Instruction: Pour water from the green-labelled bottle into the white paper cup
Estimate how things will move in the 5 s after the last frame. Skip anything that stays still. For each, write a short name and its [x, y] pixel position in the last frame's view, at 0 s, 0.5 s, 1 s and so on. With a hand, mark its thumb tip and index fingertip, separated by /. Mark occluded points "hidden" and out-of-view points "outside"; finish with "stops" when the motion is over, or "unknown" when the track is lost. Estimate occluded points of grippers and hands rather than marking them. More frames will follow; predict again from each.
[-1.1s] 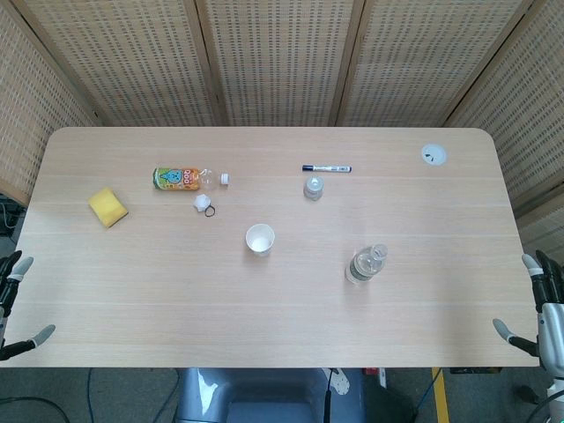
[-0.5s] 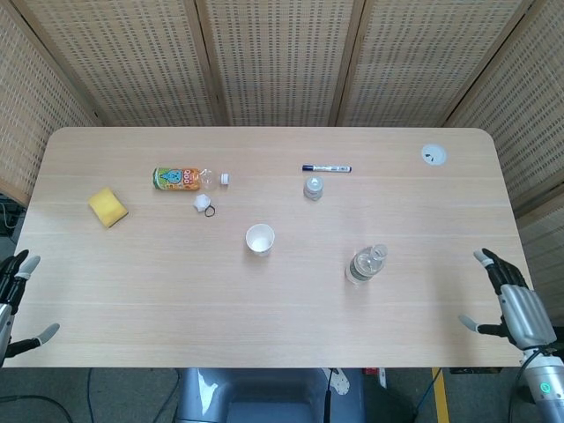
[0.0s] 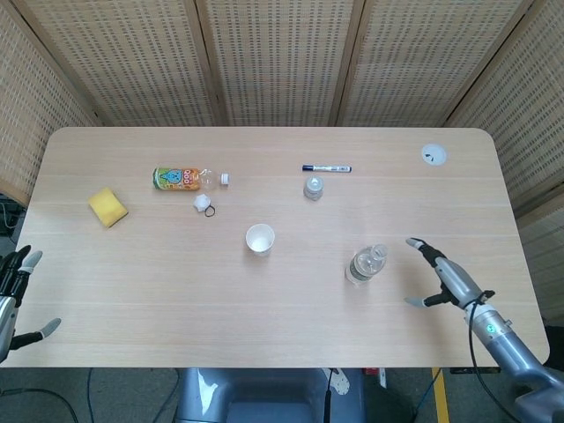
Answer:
clear water bottle with green label: [365, 264] [365, 264] [363, 264] [358, 263] [352, 252] [343, 236] [333, 225] [324, 221] [320, 223] [317, 224] [322, 219]
left robot hand: [60, 319]/[41, 252] [59, 314]/[40, 247] [58, 311]/[39, 244] [57, 310]/[38, 243] [56, 309]/[37, 242] [55, 308]/[35, 241] [52, 305]/[30, 238] [50, 303]/[27, 236] [51, 304]/[29, 236] [50, 303]/[27, 236] [48, 303]/[24, 235]
right robot hand: [405, 300]/[407, 241] [372, 291]/[374, 236] [355, 285]/[358, 231] [345, 277]/[351, 229] [338, 262]/[345, 234] [331, 247]/[338, 217] [325, 238]/[325, 207] [316, 233]/[312, 204] [311, 233]/[308, 205] [306, 233]/[302, 206] [309, 230]/[307, 201]

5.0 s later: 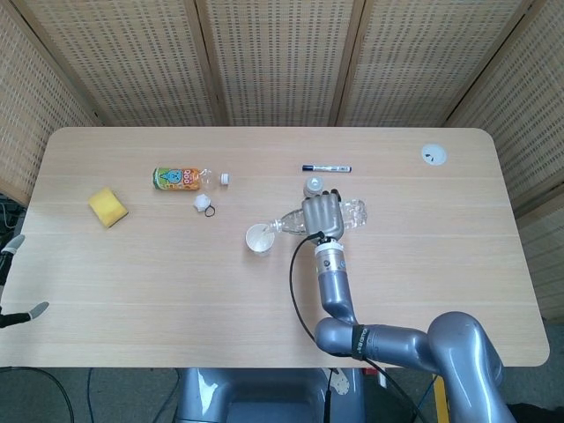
clear water bottle with green label: [322, 219] [323, 218] [318, 217] [312, 214] [327, 217] [331, 224] [328, 231] [328, 234] [332, 237] stops
left robot hand: [48, 303]/[24, 235] [48, 302]/[23, 234] [48, 302]/[24, 235] [51, 303]/[29, 236] [55, 305]/[35, 237] [57, 305]/[38, 238] [57, 305]/[39, 239] [57, 305]/[39, 239] [59, 307]/[41, 240] [60, 313]/[42, 245] [64, 319]/[48, 252]
right robot hand: [309, 230]/[307, 201] [311, 229]/[308, 200] [309, 229]/[307, 199] [302, 227]/[309, 195] [310, 225]/[324, 198] [314, 228]/[329, 203] [309, 236]/[324, 204] [308, 243]/[325, 194] [324, 248]/[337, 195] [366, 264]/[373, 206] [420, 275]/[428, 213]

